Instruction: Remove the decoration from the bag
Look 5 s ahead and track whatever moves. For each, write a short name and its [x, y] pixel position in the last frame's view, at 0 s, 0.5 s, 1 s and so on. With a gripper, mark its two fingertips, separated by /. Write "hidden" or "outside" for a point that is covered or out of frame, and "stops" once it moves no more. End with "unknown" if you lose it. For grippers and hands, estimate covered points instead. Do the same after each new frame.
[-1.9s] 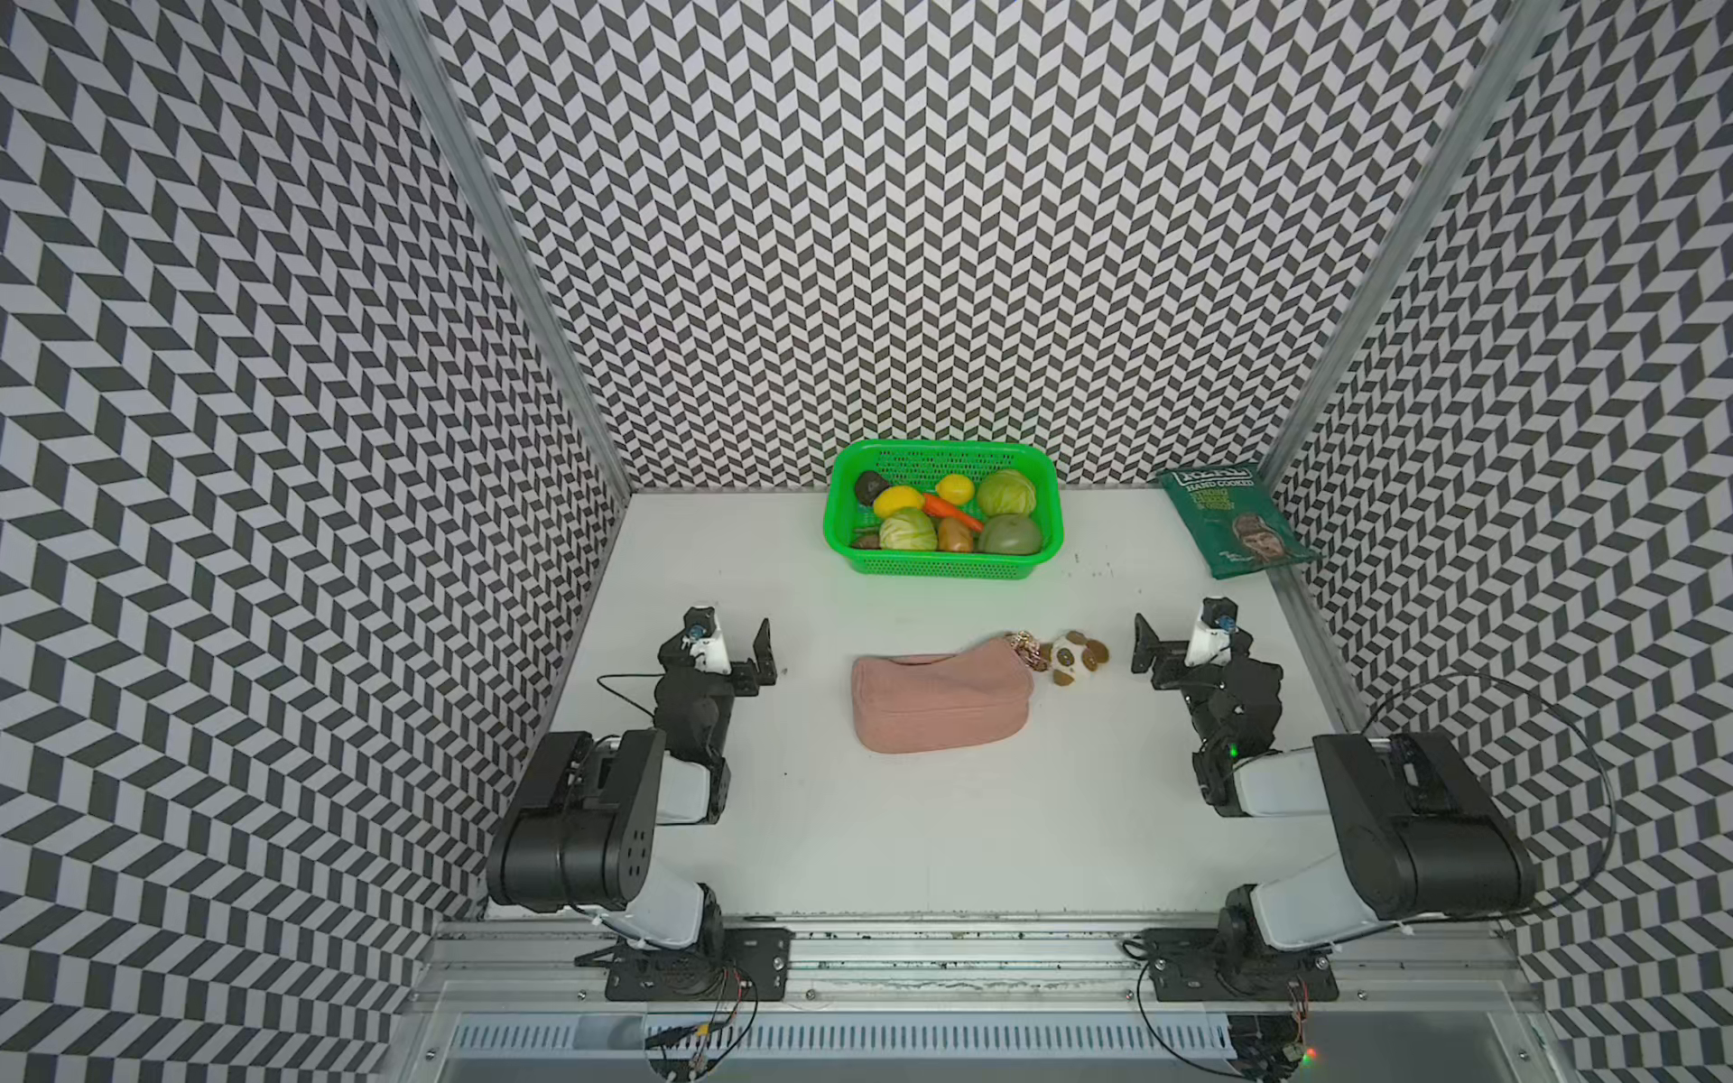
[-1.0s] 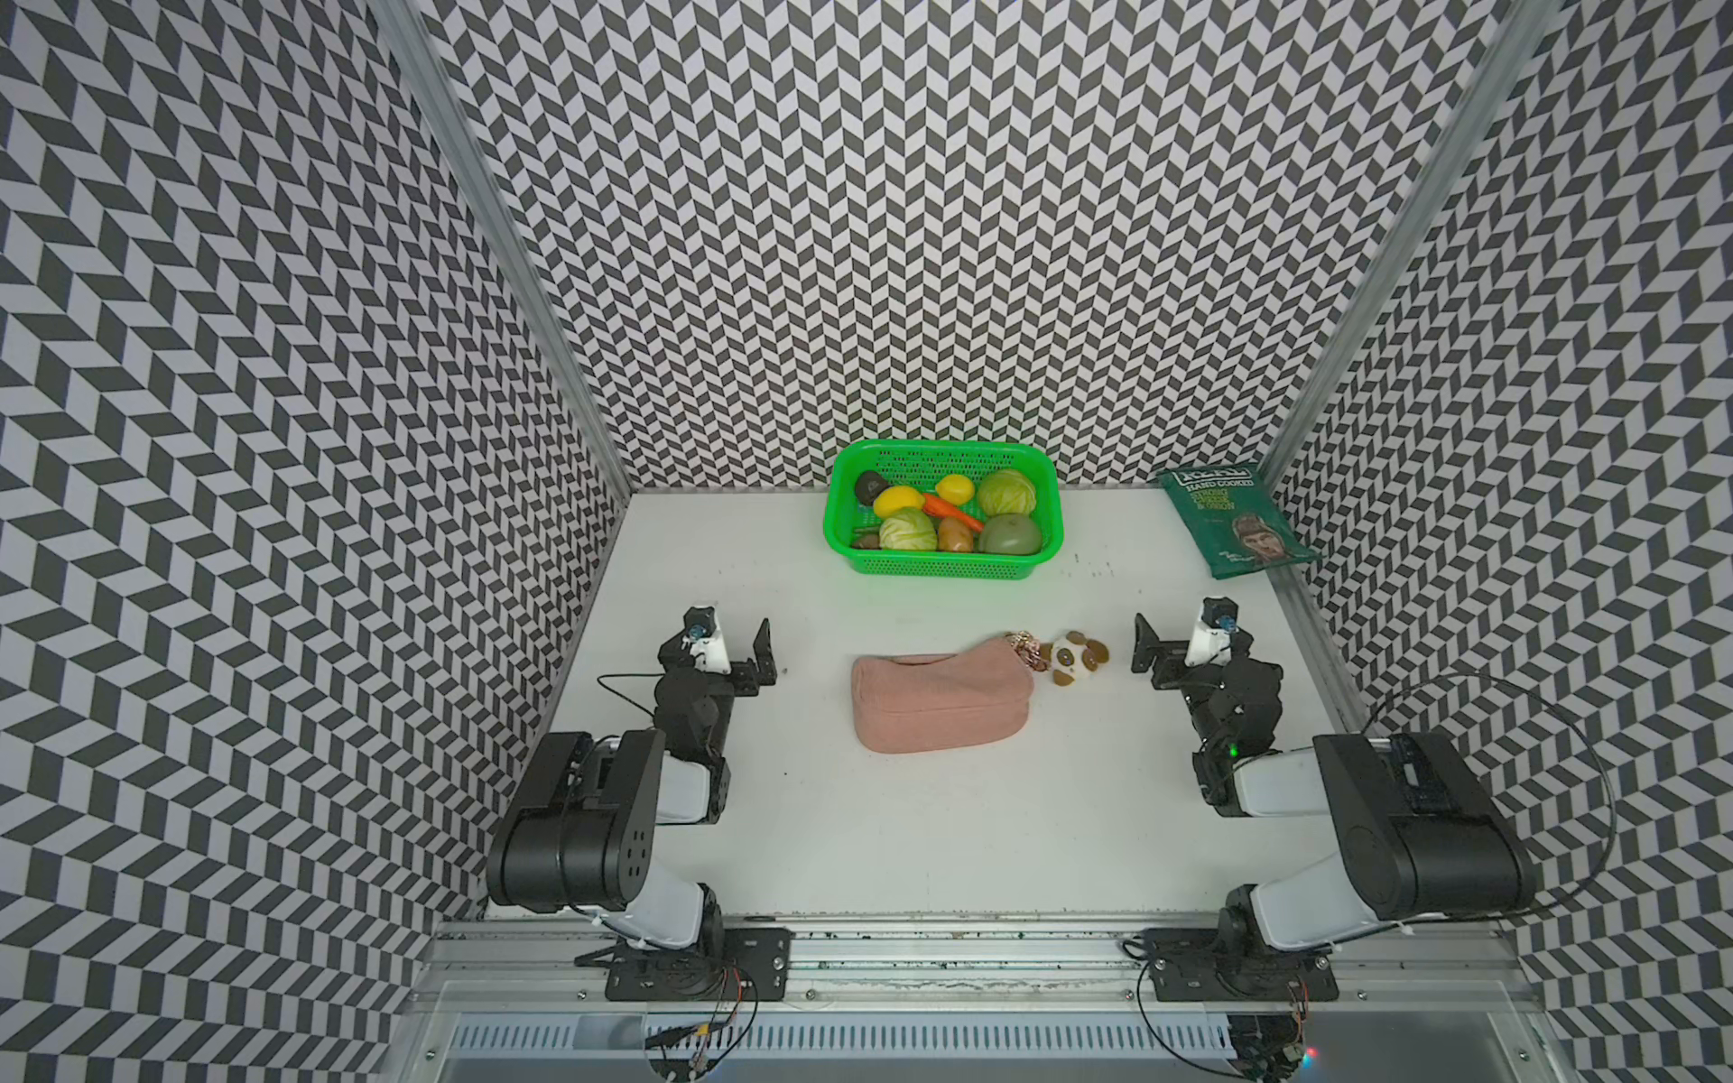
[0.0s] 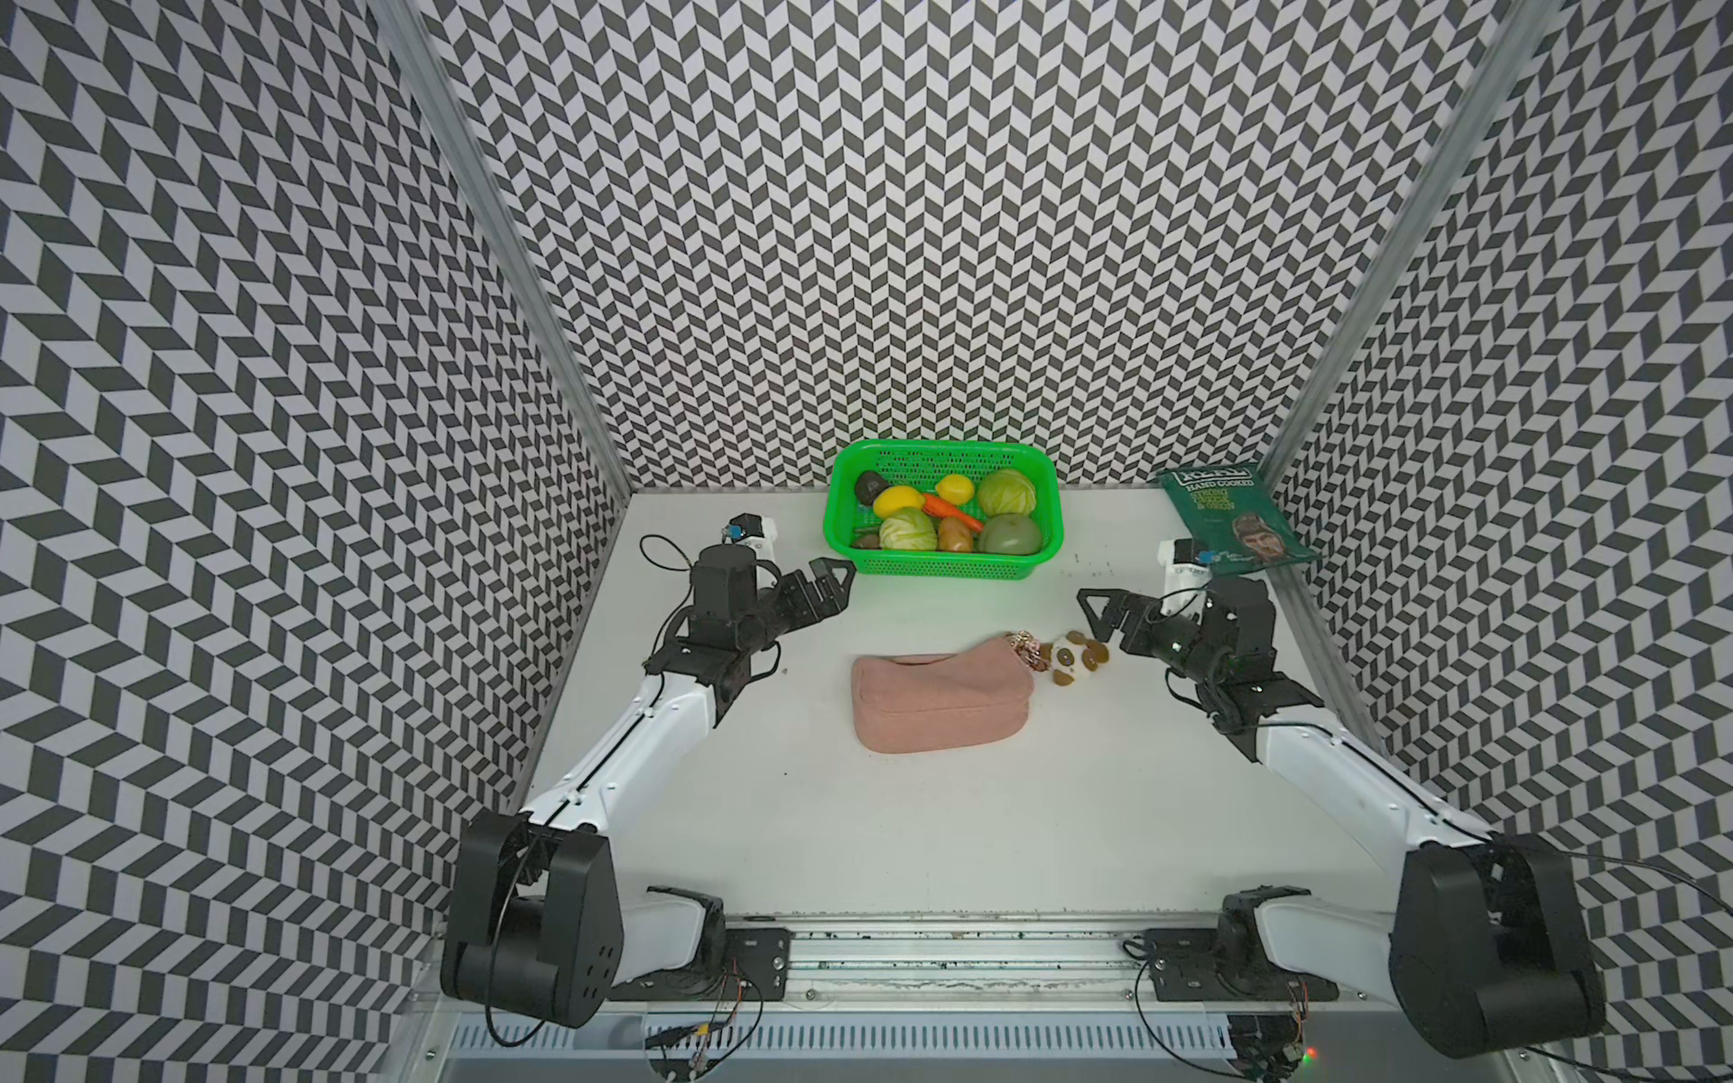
pink fabric bag: [940, 699] [940, 699] [940, 699] [902, 712] [882, 714] [875, 715] [875, 715] [875, 715] [878, 705] stops
brown and white plush charm: [1072, 655] hidden hidden hidden hidden [1015, 682] [1015, 682] [1015, 682] [1012, 680] [1009, 678] hidden
robot's left gripper: [798, 588]/[852, 568] [831, 648]/[882, 623] [843, 652]/[892, 625] [841, 666]/[891, 638] [810, 637]/[861, 608] [797, 576]/[853, 551] [803, 621]/[862, 600] [803, 660]/[862, 642] [815, 678]/[860, 664] [839, 673]/[843, 672] [840, 592]/[844, 591]
robot's right gripper: [1079, 594]/[1126, 603] [1009, 642]/[1049, 651] [986, 660]/[1020, 668] [944, 686]/[976, 690] [920, 695]/[956, 699] [950, 646]/[992, 646] [938, 671]/[971, 668] [935, 686]/[966, 683] [931, 688]/[958, 686] [942, 685]/[944, 685] [951, 624]/[953, 623]

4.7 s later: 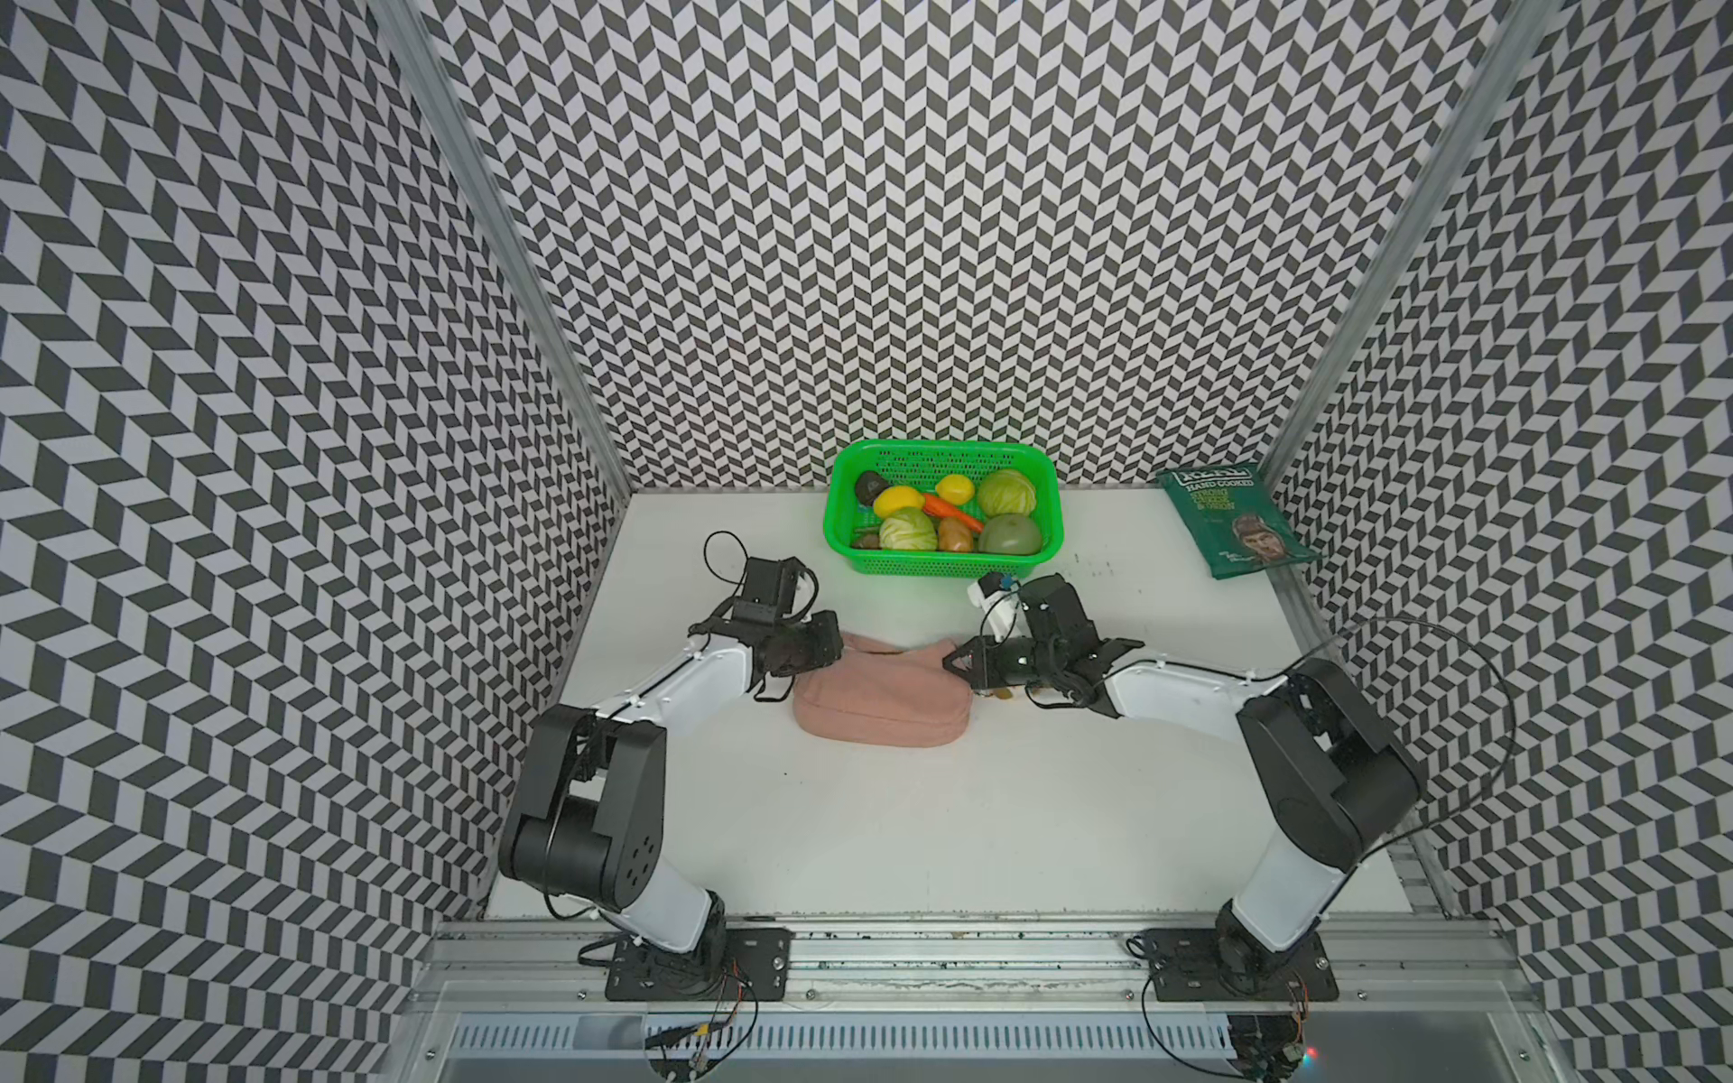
robot's left gripper: [839, 645]/[843, 643] [844, 576]/[848, 576] [773, 566]/[818, 548] [840, 675]/[876, 647] [860, 689]/[898, 655] [891, 660]/[929, 625] [892, 666]/[930, 631] [888, 687]/[919, 642] [892, 701]/[923, 654] [912, 670]/[916, 665] [901, 649]/[904, 647]
robot's right gripper: [943, 663]/[945, 663] [950, 629]/[952, 629] [939, 682]/[941, 681] [946, 694]/[949, 693] [940, 697]/[943, 695] [936, 696]/[939, 694] [937, 691]/[940, 689] [937, 686]/[940, 684] [936, 688]/[939, 686] [940, 693]/[947, 688] [936, 684]/[995, 654]

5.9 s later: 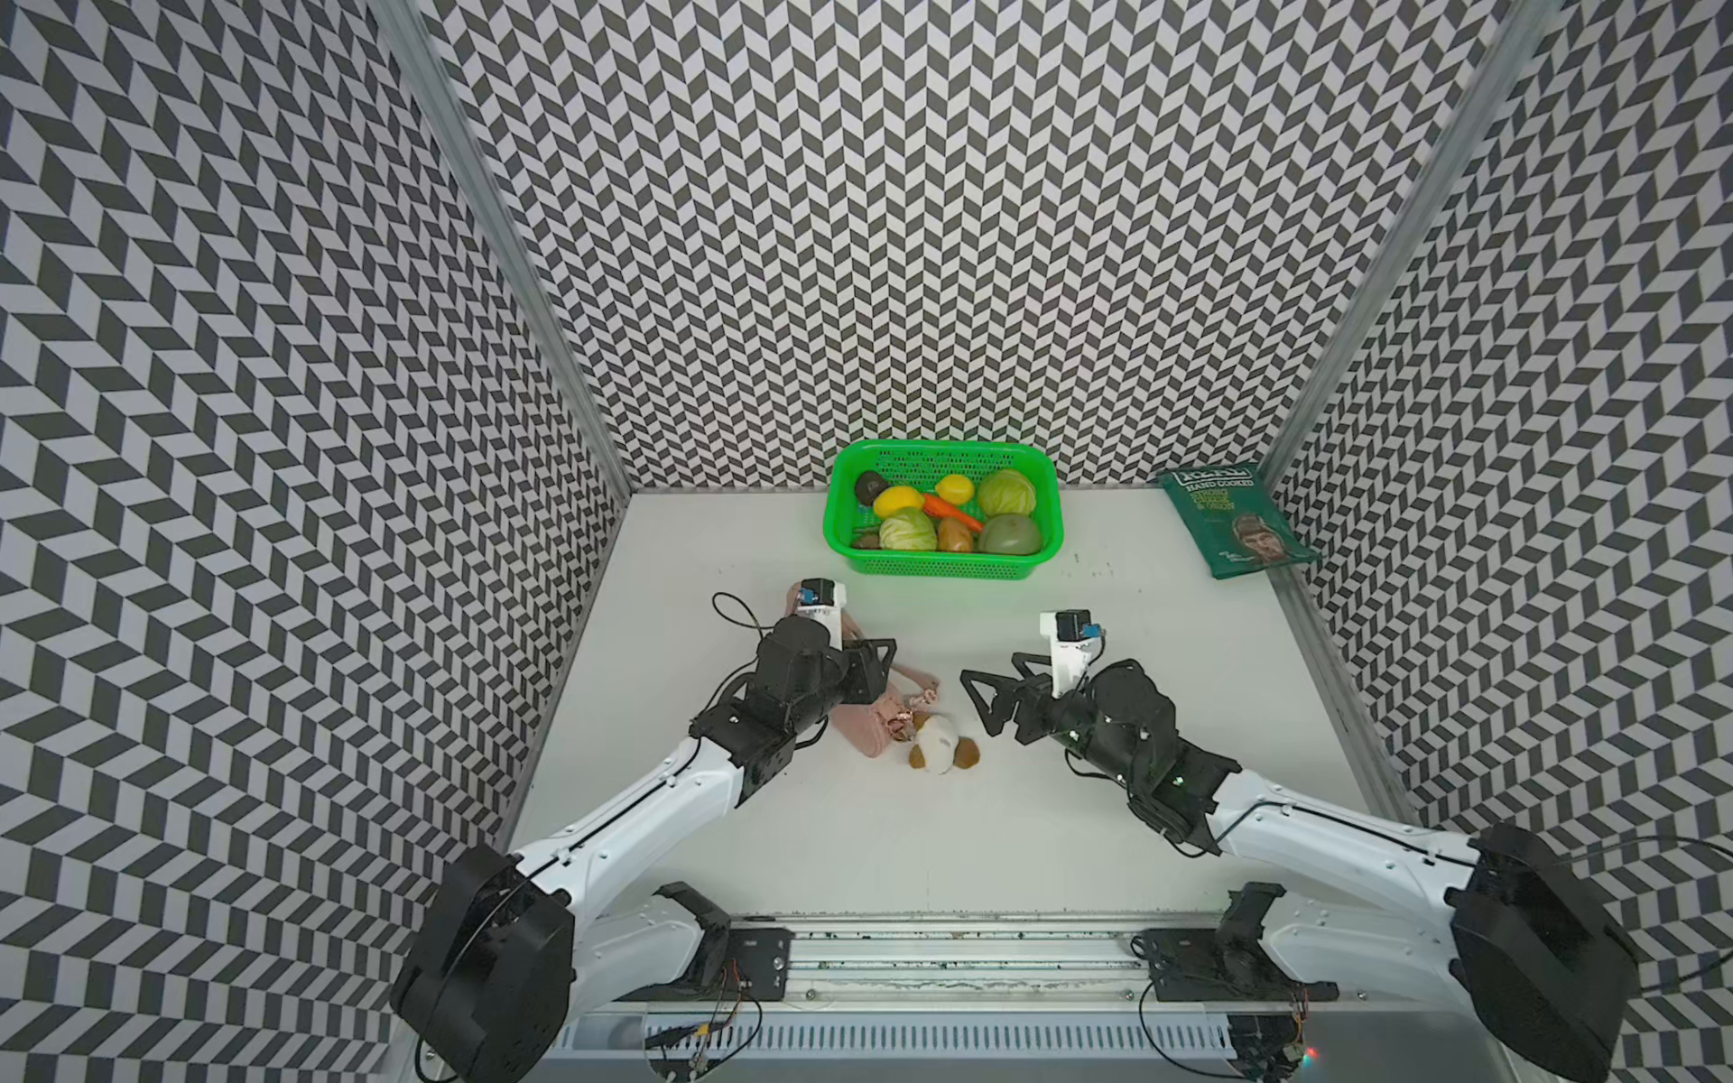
robot's left gripper: [861, 646]/[895, 645] [833, 642]/[895, 633] [825, 647]/[877, 619] [843, 675]/[884, 636] [871, 710]/[905, 677] [865, 718]/[904, 690] [829, 694]/[871, 663] [816, 681]/[858, 651] [826, 686]/[864, 656] [847, 706]/[882, 675] [859, 715]/[894, 686]
robot's right gripper: [963, 674]/[1012, 660] [949, 707]/[994, 689] [940, 694]/[985, 677] [925, 704]/[968, 687] [929, 726]/[962, 708] [928, 721]/[949, 706] [918, 730]/[936, 717] [906, 721]/[922, 710] [900, 715]/[914, 704] stops

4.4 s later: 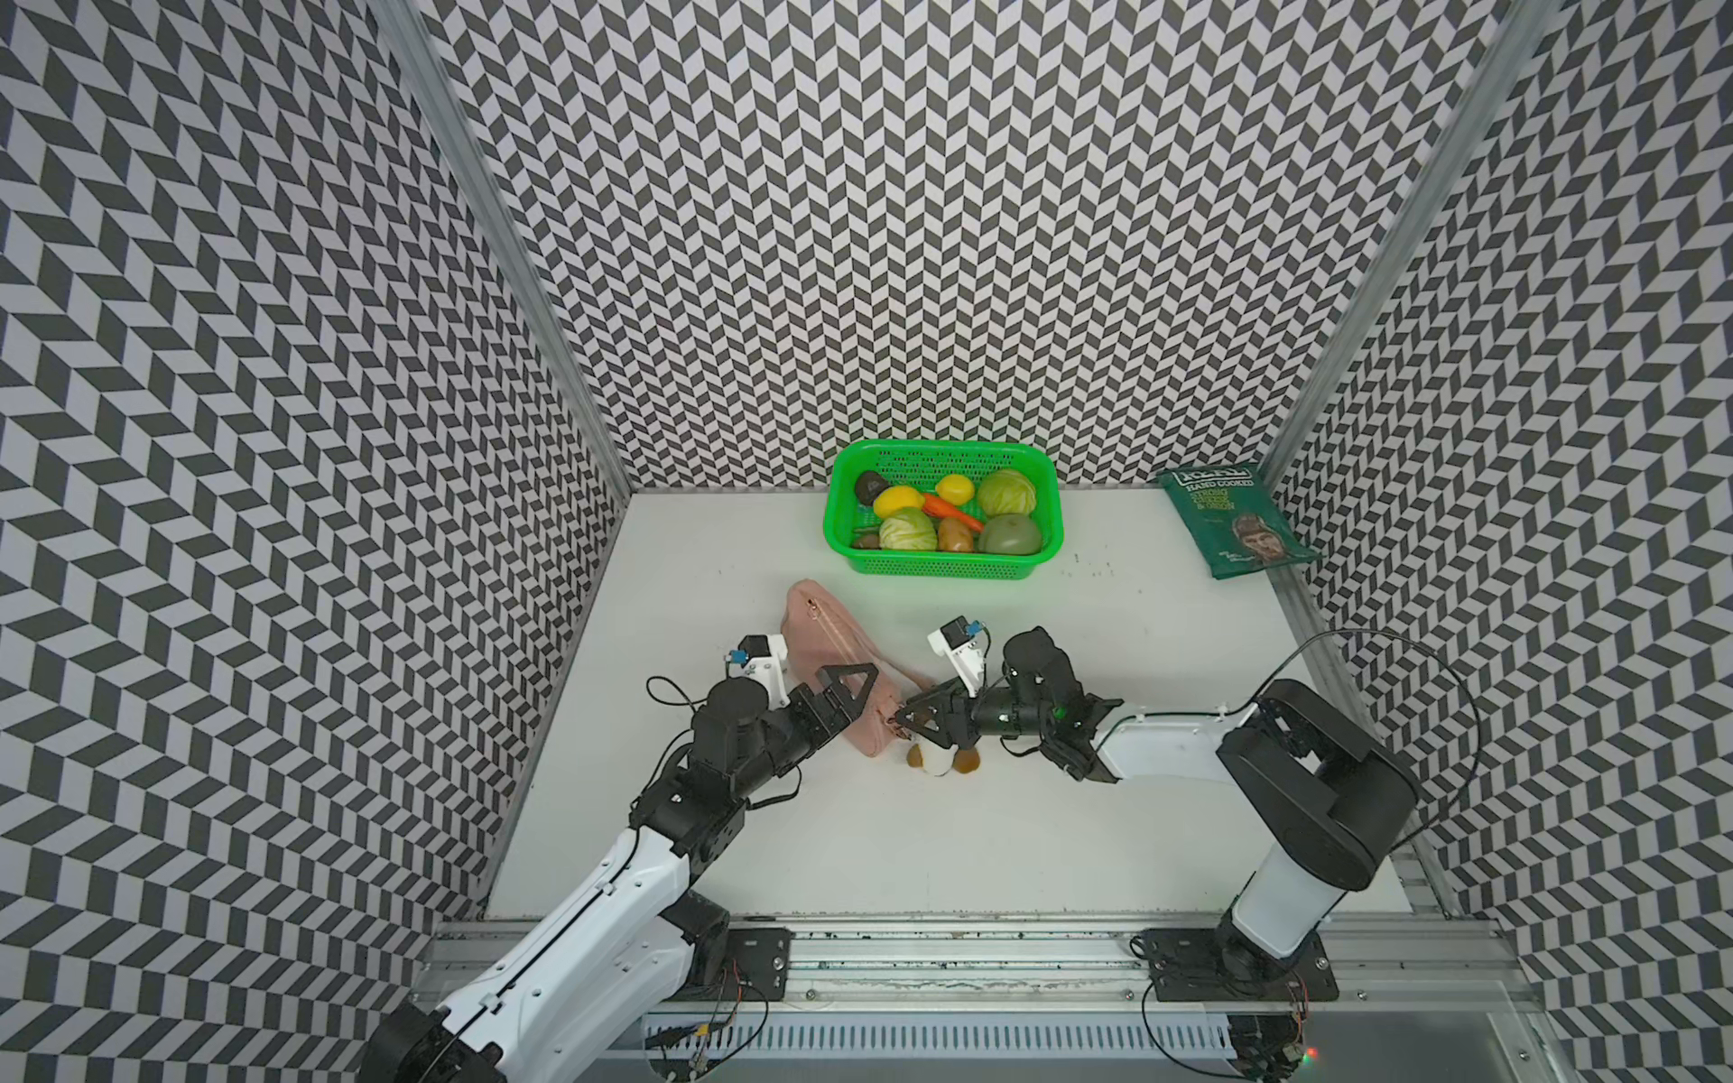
robot's left gripper: [841, 702]/[876, 672] [858, 713]/[893, 683] [865, 723]/[904, 694] [873, 722]/[913, 693] [876, 724]/[913, 695] [873, 727]/[910, 697] stops

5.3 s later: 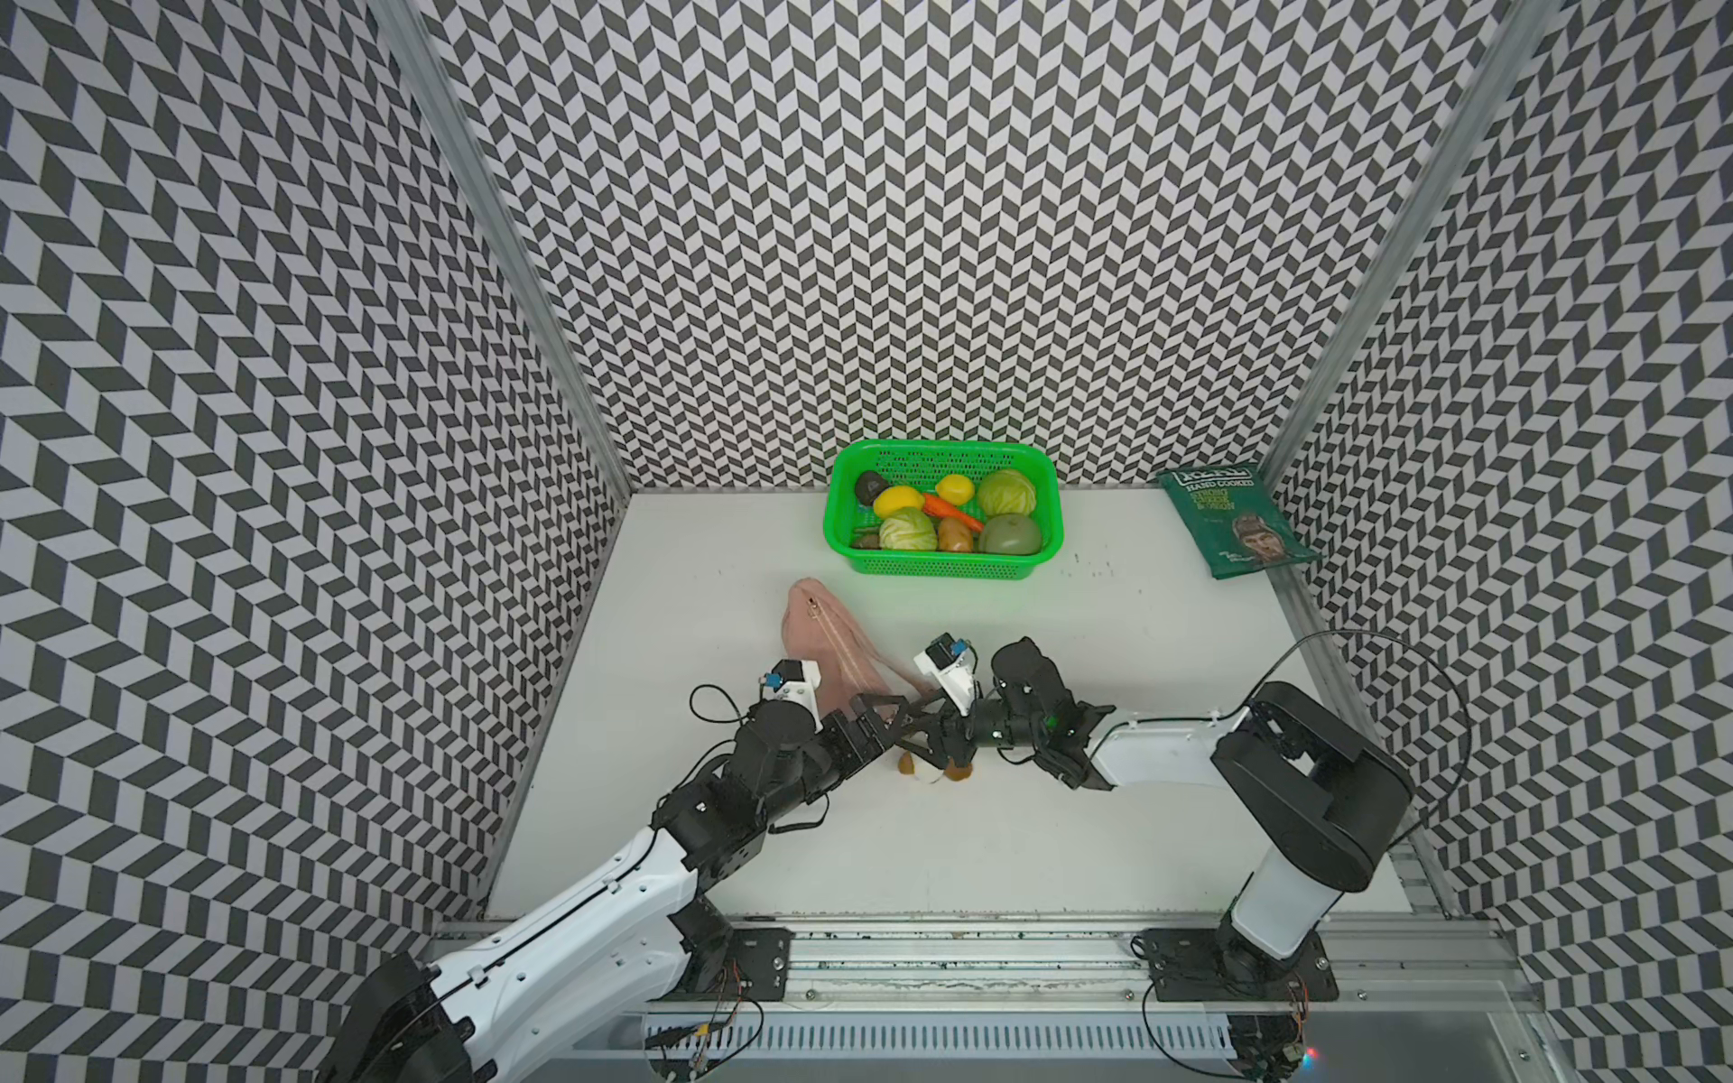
robot's left gripper: [866, 735]/[905, 704] [866, 735]/[905, 702] [866, 734]/[905, 701] [868, 734]/[905, 703] [870, 734]/[908, 704] [871, 733]/[911, 704] [871, 733]/[912, 703] [871, 733]/[912, 703] [865, 731]/[909, 701] [849, 683]/[893, 653] [868, 709]/[907, 678]

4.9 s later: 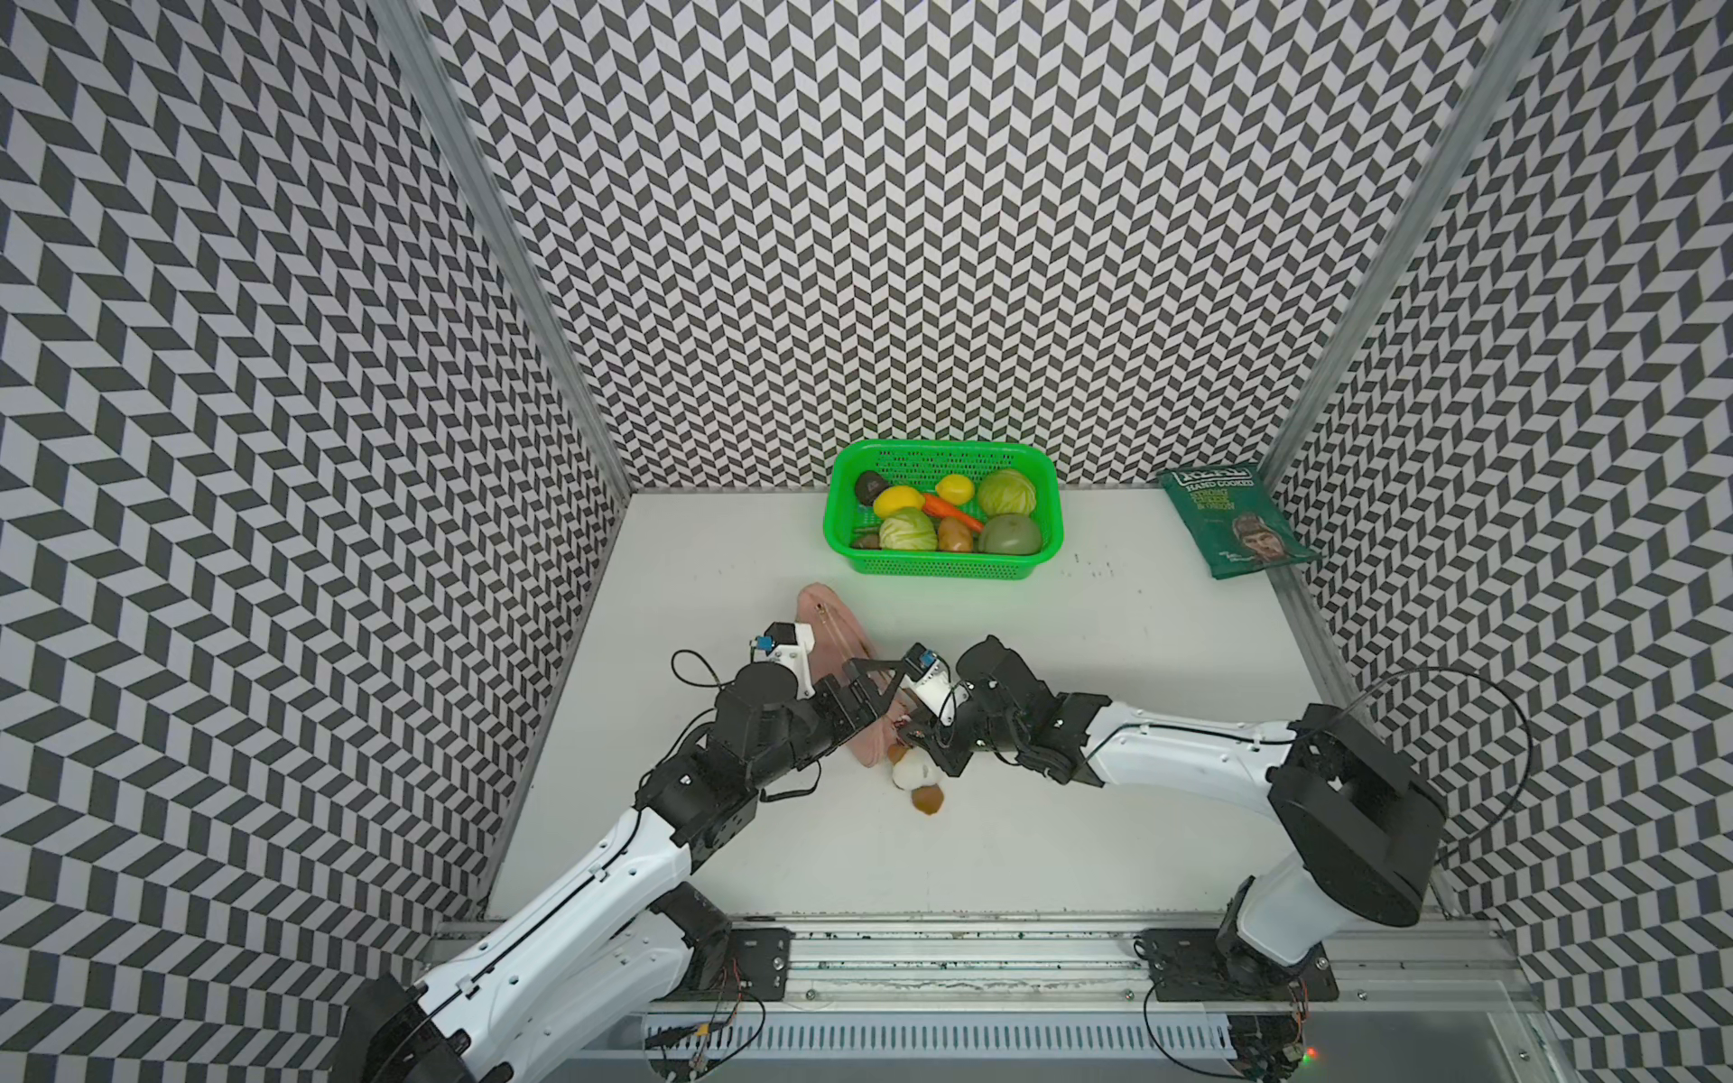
pink fabric bag: [853, 671] [853, 675] [856, 680] [867, 666] [878, 653] [875, 639] [850, 650] [826, 661] stops
robot's left gripper: [865, 701]/[904, 670] [874, 727]/[912, 694] [884, 733]/[920, 701] [890, 732]/[921, 705] [892, 713]/[909, 699] [878, 694]/[882, 691] [861, 703]/[865, 700] [858, 716]/[861, 713] [864, 708]/[867, 705] stops
robot's right gripper: [900, 733]/[905, 725] [903, 740]/[909, 731] [911, 737]/[915, 732] [917, 736]/[921, 731] [918, 733]/[924, 725] [915, 736]/[927, 721] [899, 649]/[920, 638] [823, 642]/[841, 633] [898, 635]/[918, 628] [921, 684]/[932, 674] [900, 708]/[906, 700]

